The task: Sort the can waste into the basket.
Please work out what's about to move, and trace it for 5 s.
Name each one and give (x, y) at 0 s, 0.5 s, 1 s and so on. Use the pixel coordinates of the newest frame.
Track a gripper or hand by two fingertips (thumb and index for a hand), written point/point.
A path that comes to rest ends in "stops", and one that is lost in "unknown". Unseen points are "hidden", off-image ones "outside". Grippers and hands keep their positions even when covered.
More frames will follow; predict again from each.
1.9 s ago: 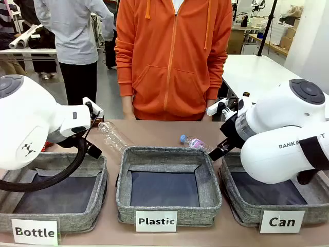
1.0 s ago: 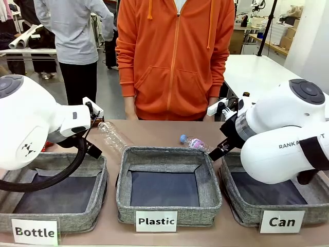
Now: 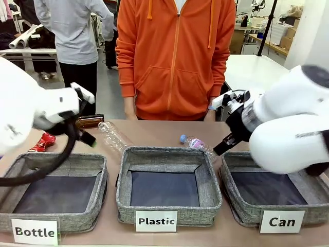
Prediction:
brown glass bottle: hidden (240, 114) (240, 114) (240, 114) (238, 113) (234, 111) (203, 99) (170, 98) (117, 118) (64, 159) (59, 186)
hand on the left: (138, 122)/(133, 131) (138, 122)/(134, 131) (138, 122)/(134, 131) (138, 122)/(134, 131) (138, 122)/(134, 131) (139, 122)/(134, 130) (161, 100)/(160, 116) (165, 93)/(160, 110) (129, 107)/(111, 118) (75, 140)/(55, 151) (72, 160)/(50, 170)
hand on the right: (204, 123)/(207, 131) (205, 123)/(209, 131) (214, 123)/(225, 123) (224, 119)/(241, 120) (233, 113)/(250, 118) (242, 108)/(253, 117) (208, 91)/(205, 102) (188, 92)/(181, 102) (188, 107)/(187, 113) (199, 118)/(203, 121) (207, 121)/(212, 124)
robot's left gripper: (93, 143)/(74, 133) (16, 100)/outside outside outside outside outside outside outside outside outside outside
robot's right gripper: (234, 139)/(216, 151) (287, 109)/(267, 110) outside outside outside stops

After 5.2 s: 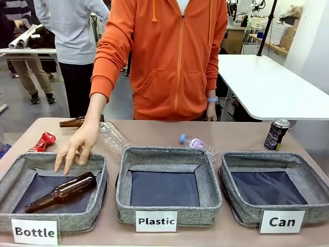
brown glass bottle: (63, 192) (68, 202) stops
brown glass bottle: (84, 122) (84, 122) (84, 122) (84, 122) (84, 122) (84, 122) (84, 122) (84, 122) (89, 119) (104, 112) (124, 103)
crushed red can: (42, 144) (42, 144) (42, 144) (42, 144) (42, 144) (42, 144) (42, 144) (43, 142) (29, 129) (8, 112) hidden
hand on the left: (82, 163)/(56, 171) (127, 129)/(112, 135) (145, 117)/(139, 122) (136, 122)/(131, 129) (130, 121)/(125, 129) (126, 121)/(122, 129) (129, 115)/(124, 122) (115, 115)/(105, 116) (91, 125)/(75, 121) (104, 113)/(92, 113) (123, 95)/(113, 101)
hand on the right: (209, 121)/(213, 124) (214, 123)/(218, 129) (207, 123)/(211, 131) (195, 122)/(199, 130) (193, 123)/(197, 130) (194, 123)/(197, 131) (195, 122)/(199, 130) (197, 123)/(201, 131) (200, 124)/(203, 132) stops
robot's left gripper: outside outside (1, 112)/outside (42, 129)/(19, 137) (55, 141)/(32, 146) (60, 147)/(37, 152) (56, 149)/(41, 153) (54, 149)/(42, 151) (42, 141)/(42, 141) outside outside

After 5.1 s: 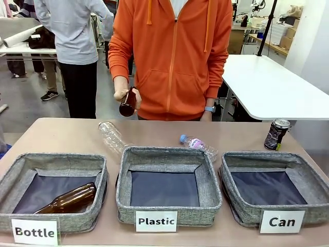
brown glass bottle: (129, 102) (96, 125) (67, 160) (53, 187) (50, 195) stops
crushed red can: hidden (3, 95) hidden hidden hidden (32, 94) (99, 93) (182, 92) (209, 99) (232, 112) (263, 135)
hand on the left: (126, 91)/(117, 99) (91, 117)/(95, 126) (74, 147)/(62, 160) (71, 157)/(42, 170) (89, 133)/(56, 148) (130, 105)/(124, 115) (134, 112)/(133, 120) (127, 121)/(122, 129) (126, 121)/(121, 129) (127, 121)/(123, 130) (129, 122)/(124, 130)
hand on the right: (200, 124)/(204, 132) (200, 124)/(204, 131) (200, 121)/(205, 128) (200, 120)/(205, 126) (198, 122)/(203, 128) (196, 123)/(200, 130) (194, 123)/(198, 130) (192, 122)/(196, 130) outside outside (189, 123)/(193, 129)
robot's left gripper: outside outside outside outside outside (32, 111)/(32, 111) (103, 102)/(103, 102) (191, 105)/(191, 105) (226, 125)/(226, 125) (226, 116)/(226, 116) (280, 157)/(280, 157)

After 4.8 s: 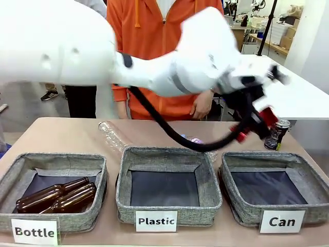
crushed red can: (254, 125) (278, 152) (284, 157) (274, 191) (276, 201) stops
small plastic bottle with blue cap: (199, 147) (199, 147) (195, 138) (182, 120) (168, 135) (165, 173) (158, 194) (157, 190) (158, 188) (158, 187) (159, 185)
hand on the right: (191, 114)/(194, 118) (186, 137)/(192, 146) (189, 135)/(190, 146) (189, 127)/(180, 135) (179, 143)/(165, 143) (188, 165)/(174, 175) (189, 151)/(177, 162) (187, 127)/(174, 132) (189, 127)/(179, 132) (192, 126)/(184, 132) (194, 126)/(189, 132)
robot's left gripper: (262, 137)/(262, 137) (283, 164)/(283, 164) (292, 174)/(286, 165) (290, 175)/(280, 160) (288, 178)/(276, 159) (287, 177)/(274, 158) (282, 180)/(270, 161) (283, 178)/(269, 159) (260, 145)/(243, 130) (220, 122)/(197, 116) (149, 115)/(133, 118)
robot's right gripper: outside outside outside outside outside outside outside outside outside outside (324, 149)/outside

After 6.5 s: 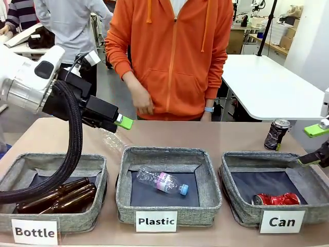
small plastic bottle with blue cap: (162, 181) (162, 181) (162, 181) (162, 181) (162, 180) (162, 179) (167, 173) (163, 179) stops
large clear plastic bottle: (117, 141) (115, 141) (131, 134) (153, 109) (162, 134) (167, 172) (171, 194) stops
hand on the left: (152, 113)/(146, 114) (129, 138)/(104, 143) (141, 132)/(125, 139) (157, 96)/(149, 117) (157, 96)/(150, 120) (153, 105)/(145, 131) (147, 107)/(147, 124) (151, 110)/(145, 113) (130, 121)/(125, 129) (124, 124)/(119, 132) (123, 123)/(118, 132)
hand on the right: (201, 124)/(205, 132) (208, 125)/(211, 133) (214, 126)/(217, 134) (211, 126)/(214, 135) (207, 126)/(210, 134) (204, 125)/(207, 133) (200, 125)/(204, 133) (197, 126)/(200, 134) (192, 125)/(196, 133) stops
robot's left gripper: (131, 125)/(118, 128) (49, 100)/(43, 120) outside outside stops
robot's right gripper: (299, 161)/(304, 132) (290, 151)/(295, 121) (300, 141)/(316, 108) (298, 142)/(313, 109) (298, 142)/(313, 109) (317, 139)/(325, 120) outside outside (318, 134)/(313, 136) (312, 135)/(308, 137) (299, 135)/(292, 140)

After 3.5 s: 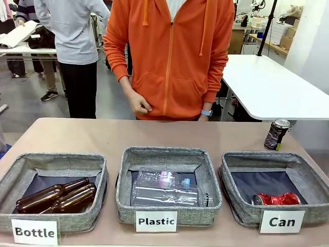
dented black can: (277, 134) (277, 134) (277, 134) (277, 134) (277, 134) (277, 134) (277, 134) (277, 134) (278, 134) (286, 130) (306, 123)
hand on the left: (151, 110)/(145, 113) (130, 121)/(125, 129) (124, 124)/(119, 132) (123, 123)/(118, 132) (125, 123)/(120, 132) (129, 123)/(125, 132) (139, 123)/(135, 132) (141, 123)/(136, 131) stops
hand on the right: (197, 126)/(200, 134) (192, 125)/(196, 133) (189, 124)/(193, 132) (190, 124)/(193, 132) (191, 124)/(195, 132) (196, 125)/(199, 133) (204, 125)/(207, 133) (206, 126)/(210, 134) stops
robot's right gripper: outside (318, 134)/(313, 136) (312, 135)/(308, 137) (299, 135)/(292, 140) (286, 137)/(277, 143) (282, 134)/(272, 140) (277, 132)/(267, 137) (271, 133)/(267, 135) (269, 133)/(267, 134) (272, 130)/(271, 131) (290, 122)/(290, 122)

